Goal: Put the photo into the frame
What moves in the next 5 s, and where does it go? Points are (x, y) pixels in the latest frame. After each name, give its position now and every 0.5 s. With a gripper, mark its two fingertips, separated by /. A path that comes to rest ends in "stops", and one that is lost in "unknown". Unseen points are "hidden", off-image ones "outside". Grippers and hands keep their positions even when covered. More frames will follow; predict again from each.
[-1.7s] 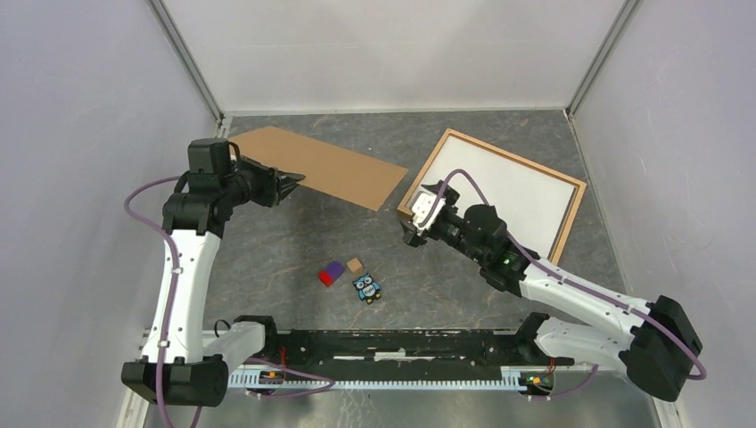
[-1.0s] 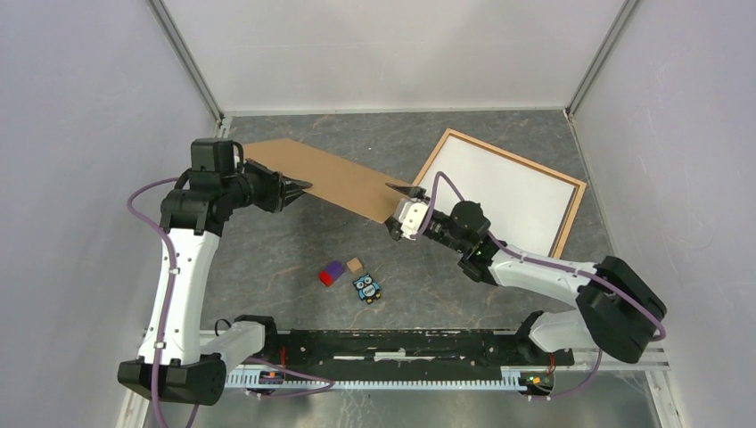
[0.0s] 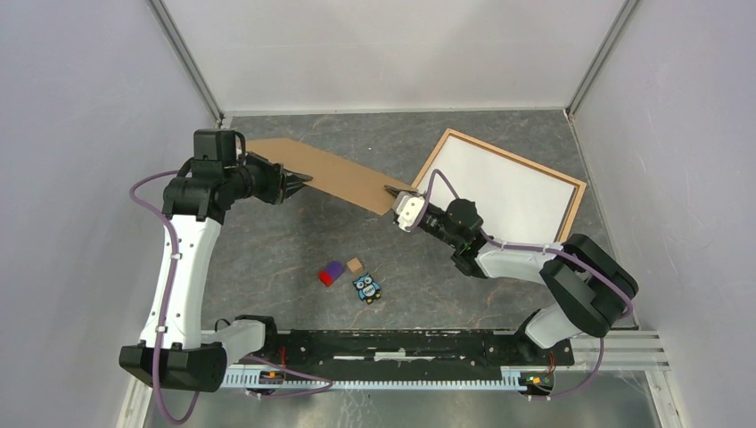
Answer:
brown backing board: (334, 173) (364, 154) (424, 140) (481, 130) (513, 135) (517, 129) (520, 123) (518, 122) (495, 127) (458, 140) (447, 154)
wooden picture frame: (495, 201) (495, 201) (495, 201) (495, 201) (495, 201) (495, 201) (495, 201) (495, 201) (489, 201) (449, 209) (440, 212)
robot's left gripper: (311, 178)/(311, 178) (306, 163)/(315, 128) (298, 160)/(317, 139) (342, 195)/(364, 178) (385, 201)/(404, 194) (407, 198)/(419, 197) (396, 201)/(415, 201) (393, 203)/(407, 204) (389, 207)/(402, 207) (345, 222)/(359, 221) (329, 213)/(350, 210)
robot's right gripper: (382, 190)/(383, 187) (397, 188)/(397, 188) (452, 169)/(452, 169) (510, 158)/(510, 158) (544, 156)/(544, 156) (551, 149)/(551, 149) (547, 147)/(547, 147) (541, 146)/(541, 146) (523, 146)/(523, 146) (491, 149)/(491, 149) (485, 152)/(485, 152)

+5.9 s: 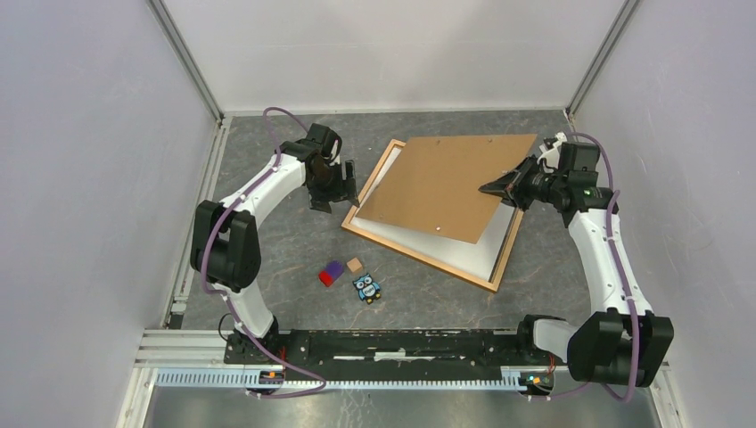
brown backing board: (443, 183) (437, 185) (432, 188) (429, 192) (427, 197) (429, 197) (430, 198) (429, 202) (428, 206) stops
robot's right gripper: (481, 189)/(481, 189) (476, 192)/(476, 192) (473, 193)/(473, 193) (467, 201)/(473, 208) (475, 209)/(480, 215) (481, 212)/(481, 212) (480, 208)/(480, 208) (478, 211)/(478, 211) (478, 219)/(479, 222) (479, 217)/(493, 229) (483, 223)/(504, 232)

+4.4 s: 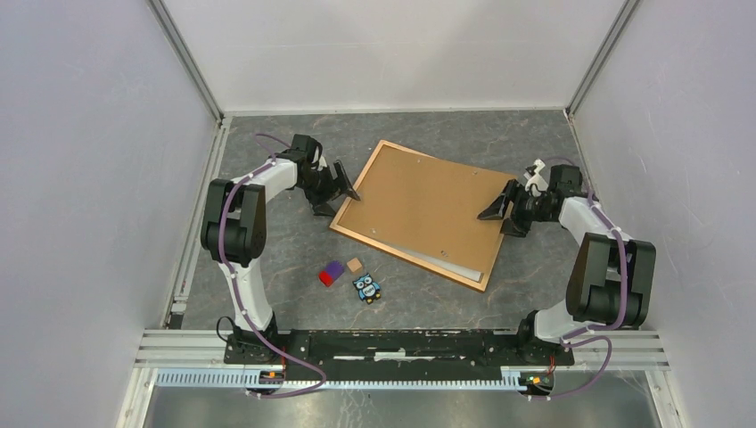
brown backing board: (428, 209) (427, 211) (426, 212) (427, 212) (429, 212) (431, 212) (436, 214) (441, 216) (446, 217) stops
wooden picture frame: (426, 212) (426, 212) (426, 212) (427, 212) (429, 212) (431, 212) (436, 214) (441, 216) (446, 217) stops
robot's left gripper: (338, 214)/(359, 200) (338, 214)/(359, 200) (338, 214)/(359, 200) (338, 214)/(359, 200) (340, 215)/(361, 200) (341, 216)/(362, 202) (344, 220)/(361, 211) (353, 228)/(365, 224) (359, 236)/(367, 233) (364, 243)/(371, 240) (364, 243)/(371, 240)
robot's right gripper: (479, 216)/(492, 228) (482, 223)/(502, 232) (483, 220)/(504, 226) (481, 232)/(500, 238) (468, 230)/(484, 237) (461, 229)/(481, 230) (470, 234)/(495, 231) (511, 233)/(539, 237) (508, 222)/(534, 227) (513, 219)/(536, 223) (515, 212)/(535, 216)

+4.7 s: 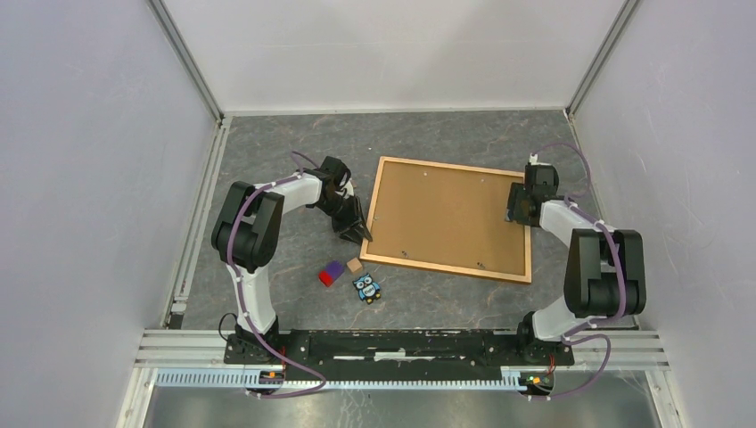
robot's left gripper: (364, 243)/(371, 240) (364, 243)/(371, 240) (364, 243)/(370, 240) (364, 243)/(371, 240) (364, 243)/(370, 240) (363, 243)/(370, 239) (362, 242)/(369, 239) (360, 239)/(367, 236) (371, 245)/(377, 243) (395, 268)/(404, 266) (379, 247)/(407, 246)
robot's right gripper: (513, 217)/(534, 221) (516, 209)/(534, 213) (517, 208)/(531, 212) (523, 211)/(529, 213) (513, 205)/(535, 210) (492, 179)/(517, 181) (510, 200)/(537, 204) (504, 231)/(529, 237) (502, 202)/(525, 209) (492, 162)/(512, 170) (495, 184)/(520, 192)

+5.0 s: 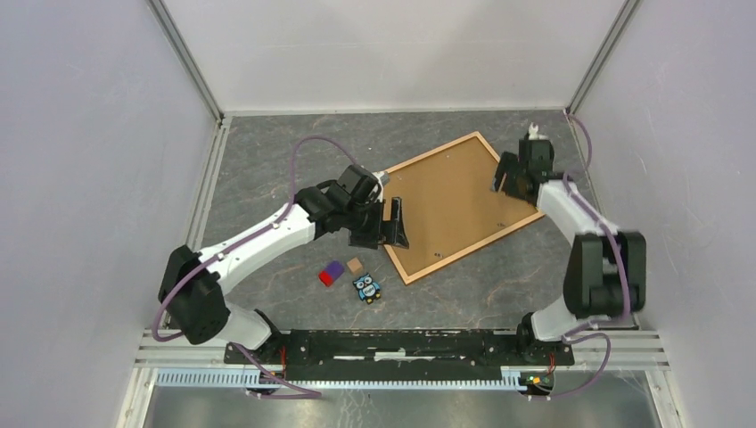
robot's left gripper: (379, 246)/(407, 245) (381, 226)/(411, 228) (378, 224)/(407, 227) (377, 225)/(406, 229) (364, 213)/(394, 211) (352, 208)/(379, 200) (372, 231)/(392, 226) (370, 238)/(382, 237) stops
robot's right gripper: (494, 186)/(520, 194) (479, 244)/(496, 258) (479, 239)/(492, 251) (500, 238)/(500, 238) (524, 232)/(524, 232) (517, 225)/(517, 225) (508, 222)/(508, 222) (500, 220)/(519, 222) (503, 199)/(533, 209) (504, 194)/(525, 209) (505, 194)/(523, 206)

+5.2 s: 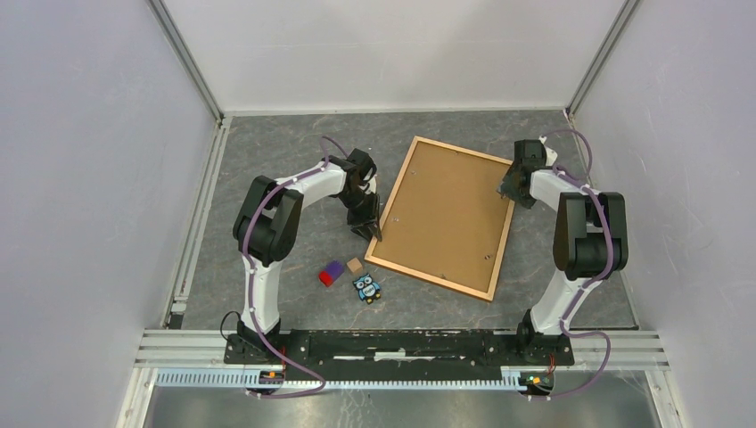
robot's right gripper: (507, 194)/(523, 203) (507, 195)/(521, 200) (512, 197)/(518, 198) (512, 196)/(519, 197) (496, 199)/(520, 198) (492, 245)/(516, 248) (488, 258)/(510, 264) (489, 254)/(509, 261) (491, 254)/(503, 258) (498, 253)/(504, 254) (497, 251)/(509, 252)

